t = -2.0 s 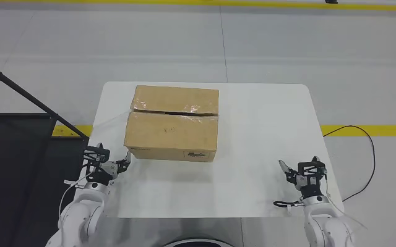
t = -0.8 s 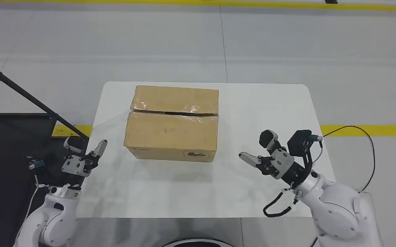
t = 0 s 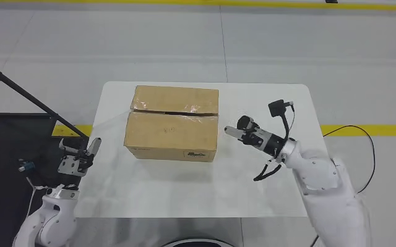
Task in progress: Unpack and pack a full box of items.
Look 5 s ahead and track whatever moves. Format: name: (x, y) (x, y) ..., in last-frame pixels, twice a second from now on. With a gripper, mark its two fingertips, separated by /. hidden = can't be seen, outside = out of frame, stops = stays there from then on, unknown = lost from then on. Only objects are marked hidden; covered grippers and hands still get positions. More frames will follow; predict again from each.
robot's left gripper: (68, 138)/(100, 140) (69, 142)/(99, 145) (70, 143)/(101, 145) (72, 143)/(102, 145) (75, 139)/(104, 143) (85, 135)/(115, 147) (101, 142)/(131, 159) (103, 143)/(133, 161) (98, 141)/(129, 157) stops
robot's right gripper: (225, 130)/(239, 121) (216, 117)/(225, 116) (211, 117)/(218, 118) (212, 122)/(212, 119) (213, 157)/(209, 138) (202, 186)/(206, 158) (201, 174)/(204, 148) (208, 152)/(208, 136) (216, 123)/(211, 125) (210, 102)/(210, 123) (210, 95)/(210, 119)

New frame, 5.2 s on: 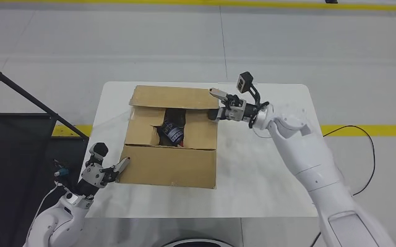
robot's left gripper: (99, 143)/(130, 160) (98, 146)/(129, 163) (101, 150)/(132, 166) (105, 152)/(135, 170) (100, 150)/(131, 168) (80, 142)/(109, 152) (103, 124)/(124, 141) (114, 127)/(133, 149) (121, 136)/(137, 163) (111, 137)/(129, 163) (91, 142)/(117, 165)
robot's right gripper: (211, 89)/(208, 113) (214, 55)/(208, 81) (210, 47)/(212, 70) (201, 57)/(212, 77) (193, 65)/(207, 83) (192, 68)/(206, 84) (200, 63)/(208, 76) (201, 62)/(207, 75) (195, 70)/(201, 81) (174, 96)/(187, 103) (156, 105)/(173, 117)

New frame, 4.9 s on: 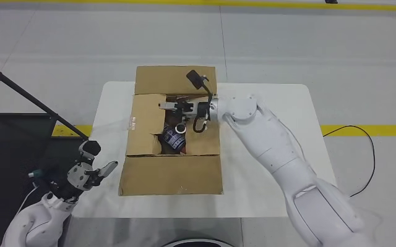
robot's left gripper: (92, 141)/(117, 164) (97, 144)/(127, 167) (100, 138)/(136, 158) (87, 134)/(125, 148) (68, 140)/(105, 149) (74, 141)/(109, 148) (71, 140)/(106, 148) (50, 135)/(90, 152) (112, 131)/(144, 164) (121, 132)/(150, 159) (135, 126)/(162, 147)
robot's right gripper: (159, 104)/(176, 115) (146, 103)/(160, 119) (123, 99)/(140, 112) (112, 104)/(128, 116) (121, 106)/(134, 113) (151, 121)/(149, 118) (167, 119)/(166, 113) (217, 110)/(212, 110) (223, 117)/(220, 124) (219, 131)/(215, 135) (230, 123)/(223, 126)

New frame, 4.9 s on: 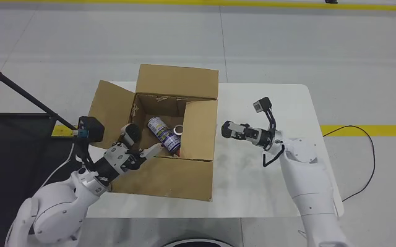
robot's left gripper: (135, 127)/(162, 147) (150, 127)/(172, 140) (171, 126)/(192, 124) (178, 131)/(202, 126) (183, 133)/(203, 127) (191, 125)/(210, 123) (219, 121)/(243, 121) (228, 129)/(256, 130) (229, 130)/(259, 132) (189, 104)/(210, 105) (75, 105)/(60, 100)
robot's right gripper: (228, 125)/(221, 128) (232, 121)/(224, 122) (246, 124)/(233, 121) (248, 122)/(234, 119) (248, 124)/(235, 121) (260, 124)/(243, 119) (286, 134)/(267, 123) (297, 141)/(276, 130) (294, 141)/(275, 127) (256, 128)/(259, 104) (186, 122)/(209, 100)

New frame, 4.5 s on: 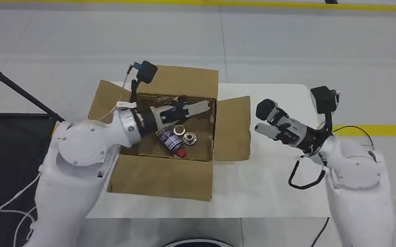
silver metal flange: (190, 138) (190, 138) (190, 138) (190, 138) (190, 138) (190, 138) (190, 138) (190, 138) (190, 138) (188, 132) (184, 124)
robot's left gripper: (189, 104)/(210, 105) (75, 105)/(60, 100) (50, 129)/(28, 129) (61, 126)/(38, 123) (71, 128)/(47, 124) (74, 129)/(52, 126) stops
robot's right gripper: (256, 128)/(259, 104) (186, 122)/(209, 100) (168, 128)/(192, 109) (170, 129)/(197, 111) (175, 136)/(200, 118) (181, 137)/(196, 126) (182, 138)/(196, 129) (185, 139)/(195, 133) (186, 140)/(194, 135) (187, 136)/(191, 133) (184, 125)/(188, 122)

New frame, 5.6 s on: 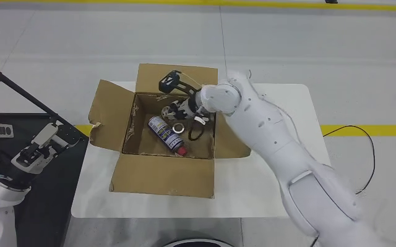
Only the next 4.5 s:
silver metal flange: (168, 112) (190, 123) (211, 110) (254, 90) (279, 99) (279, 117) (279, 126) (280, 127) hidden hidden
robot's right gripper: (168, 116)/(171, 112) (190, 128)/(193, 121) (211, 115)/(213, 109) (253, 92)/(257, 90) (277, 98)/(283, 100) (277, 115)/(281, 117) (276, 124)/(281, 126) (267, 111)/(297, 122) (225, 92)/(266, 86) (194, 93)/(238, 75)

